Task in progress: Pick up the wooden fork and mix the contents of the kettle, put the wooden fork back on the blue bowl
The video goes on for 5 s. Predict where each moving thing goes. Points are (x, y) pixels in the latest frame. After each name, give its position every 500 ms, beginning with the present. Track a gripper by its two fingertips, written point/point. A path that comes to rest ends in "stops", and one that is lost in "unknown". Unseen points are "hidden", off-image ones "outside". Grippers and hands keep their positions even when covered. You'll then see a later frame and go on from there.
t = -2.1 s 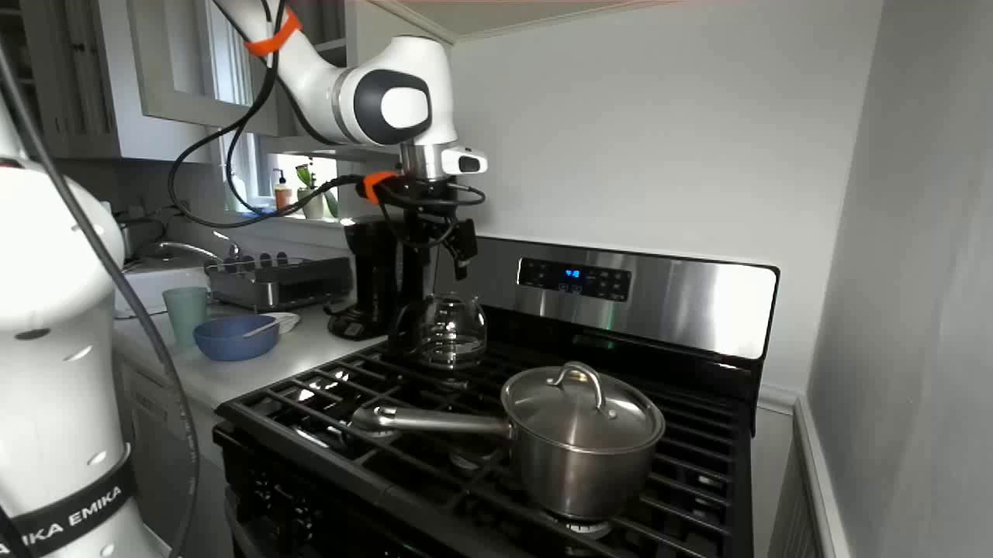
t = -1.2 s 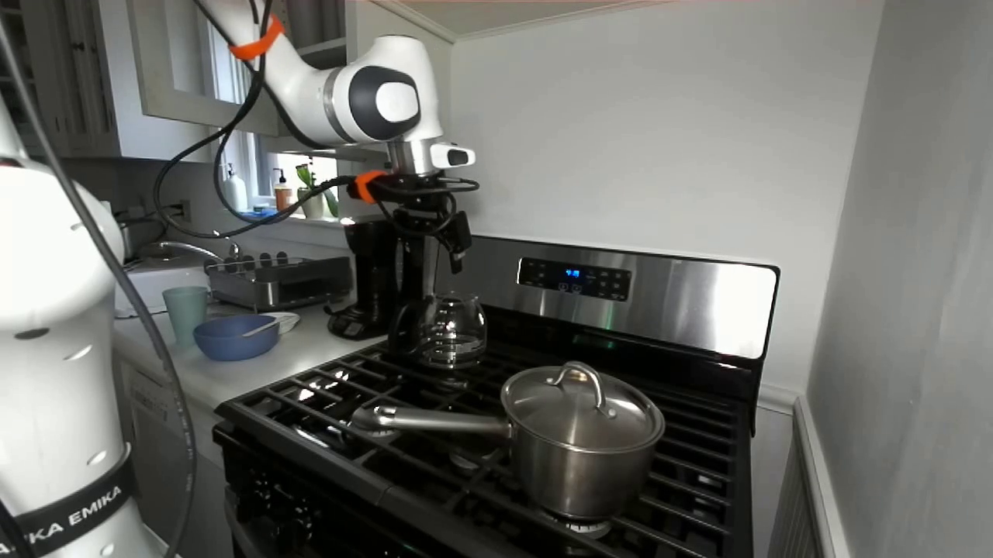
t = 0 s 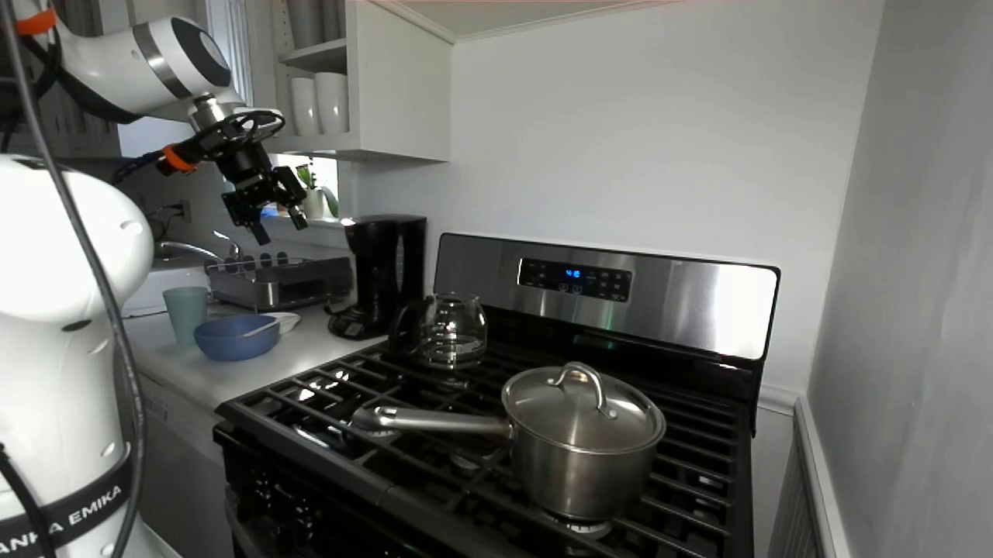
gripper: (303, 227)/(269, 242) (302, 230)/(268, 243) (274, 251)/(240, 260) (257, 281)/(228, 291) (250, 301)/(222, 312) (254, 302)/(227, 313) (256, 311)/(230, 324) (262, 317)/(244, 327) (265, 323)/(249, 333) (265, 327)/(254, 334) (263, 329)/(258, 332)

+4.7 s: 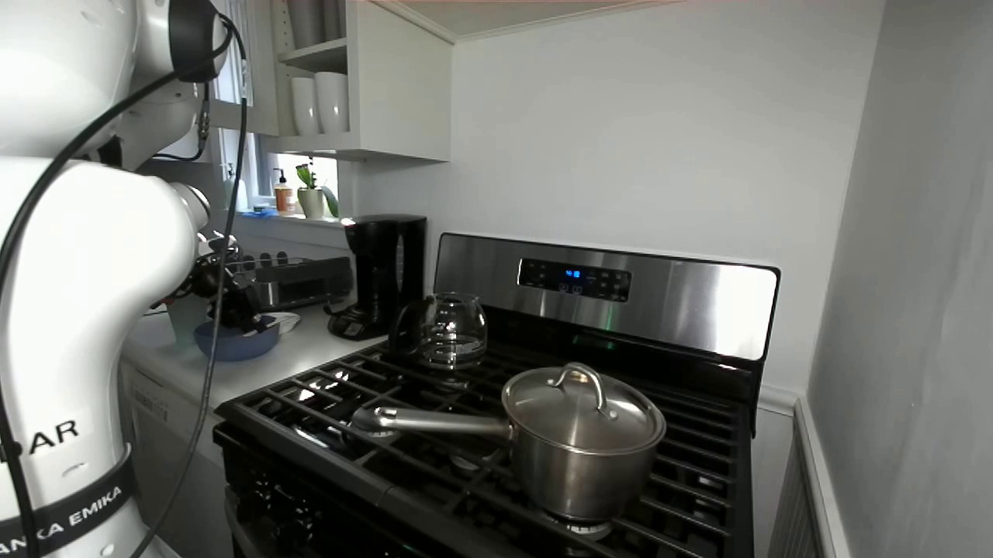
wooden fork: (261, 325) (270, 321) (271, 321) (281, 305) (287, 302) (284, 316) (281, 326) (281, 325) (284, 314) (282, 296) (274, 287)
gripper: (264, 328)/(256, 334) (263, 329)/(259, 331) (263, 327)/(262, 327) (269, 308)/(268, 309) (280, 303)/(279, 303) (271, 321)/(271, 321) (270, 330)/(269, 330) (270, 329)/(269, 329) (275, 318)/(274, 318) (267, 310)/(267, 311) (259, 286)/(259, 287)

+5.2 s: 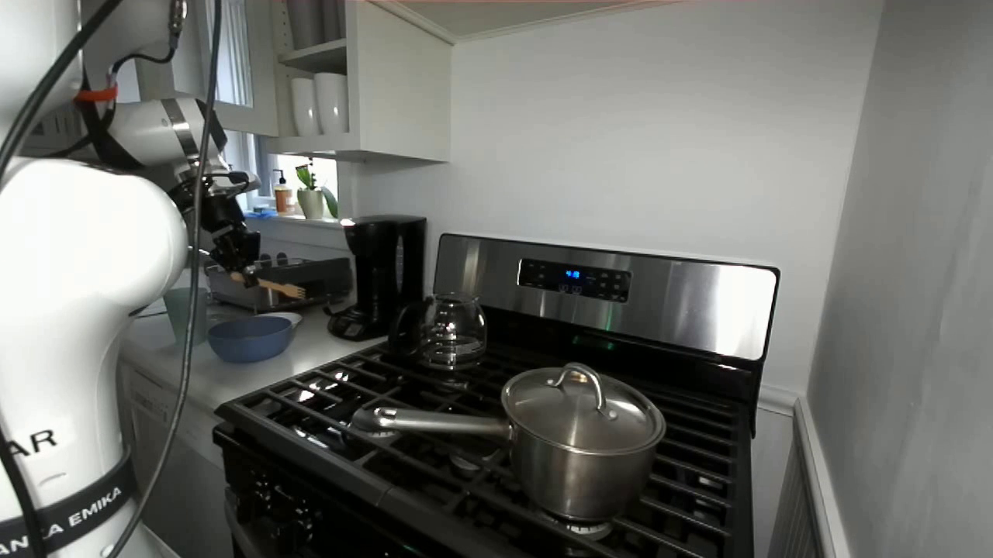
wooden fork: (270, 285) (286, 275) (295, 271) (317, 266) (356, 254) (379, 250) (399, 248) (413, 268) (427, 285) (432, 297) (433, 301)
gripper: (255, 284)/(254, 284) (270, 268)/(270, 269) (270, 269)/(269, 270) (303, 259)/(302, 259) (337, 248)/(337, 248) (368, 238)/(367, 238) (379, 241)/(379, 241) (394, 260)/(394, 259) (409, 278)/(409, 278) (414, 289)/(414, 288) (414, 292)/(414, 292)

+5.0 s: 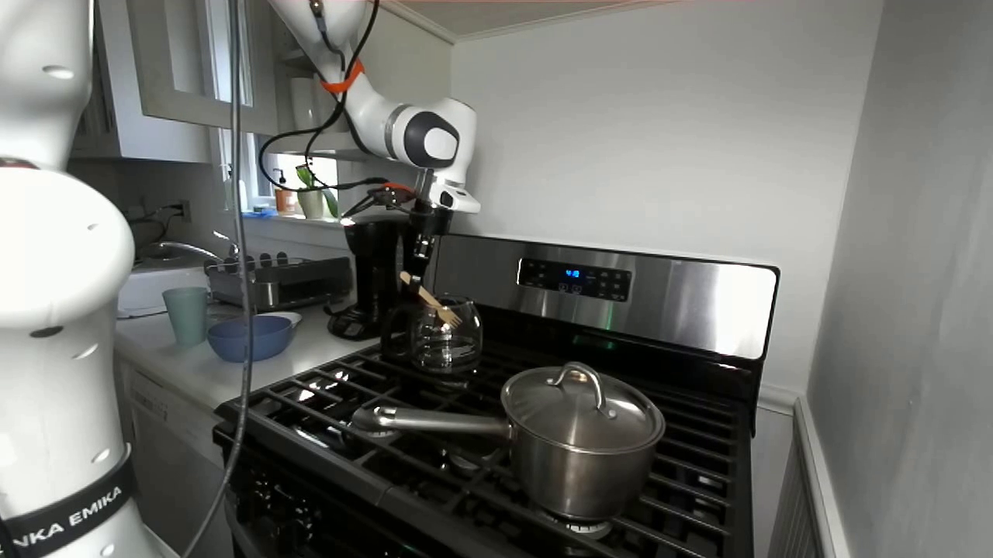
wooden fork: (433, 301) (433, 301) (430, 301) (430, 305) (432, 310) (442, 312) (459, 313) (444, 316) (436, 315) (453, 316) (455, 314)
gripper: (414, 292)/(414, 292) (415, 291)/(415, 291) (414, 287)/(415, 287) (418, 295)/(418, 294) (419, 298)/(419, 298) (432, 296)/(432, 295) (449, 300)/(449, 299) (433, 300)/(433, 300) (424, 299)/(425, 298) (447, 304)/(448, 303) (444, 300)/(444, 299)

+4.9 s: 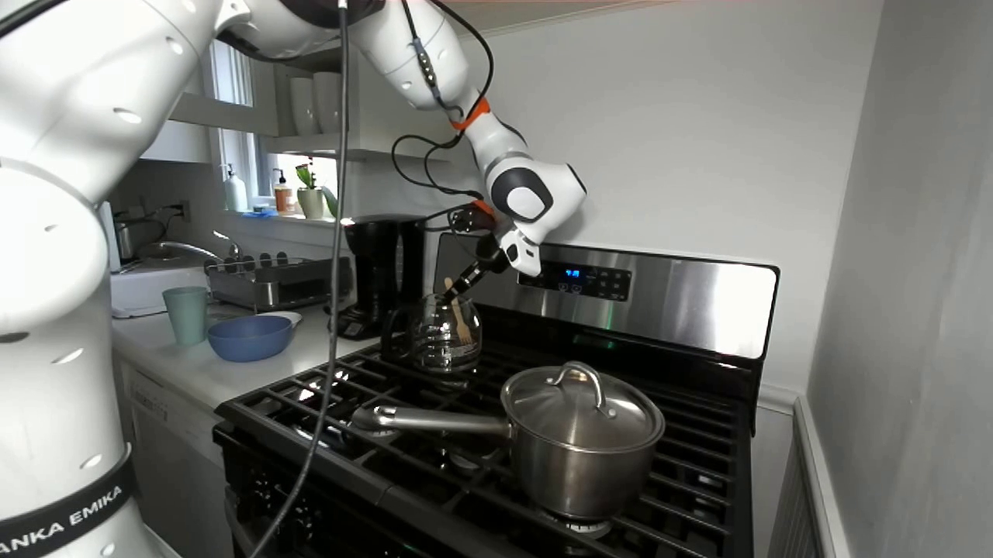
wooden fork: (459, 313) (436, 318) (449, 318) (441, 322) (442, 322) (446, 321) (459, 315) (443, 296) (428, 264) (397, 255) (369, 254)
gripper: (447, 300)/(447, 300) (426, 300)/(426, 300) (444, 303)/(445, 303) (435, 301)/(435, 300) (417, 292)/(417, 292) (438, 301)/(439, 300) (450, 304)/(450, 304) (434, 280)/(434, 280) (418, 245)/(418, 245) (380, 246)/(380, 246) (348, 252)/(348, 251)

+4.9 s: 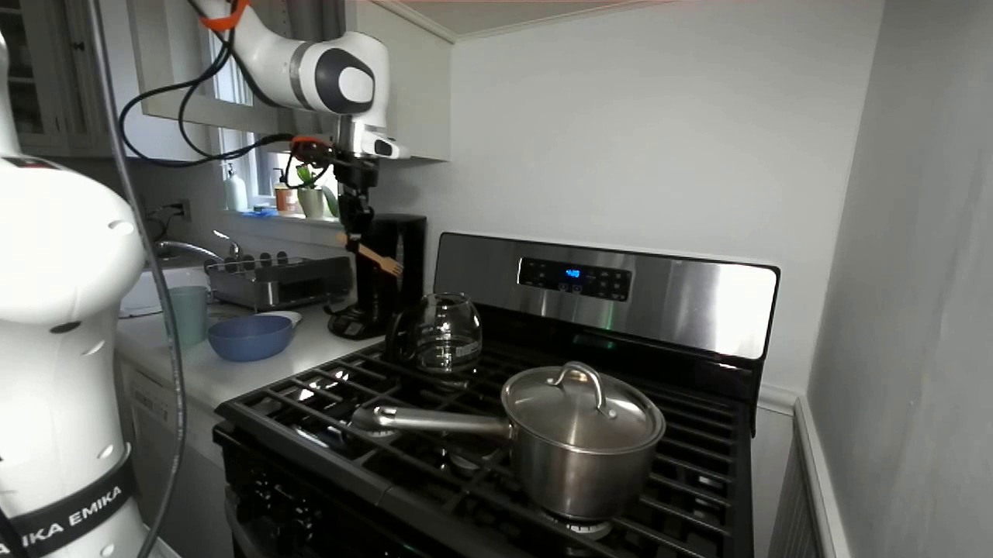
wooden fork: (371, 254) (364, 254) (315, 254) (276, 258) (260, 274) (253, 289) (255, 294) (261, 305) (268, 316) (284, 337) (296, 353)
gripper: (354, 251)/(354, 251) (345, 252)/(344, 252) (305, 252)/(305, 252) (250, 258)/(249, 258) (251, 275)/(250, 276) (242, 290)/(241, 290) (248, 292)/(248, 293) (259, 311)/(258, 312) (257, 314)/(256, 315) (257, 316)/(256, 318) (265, 306)/(253, 326)

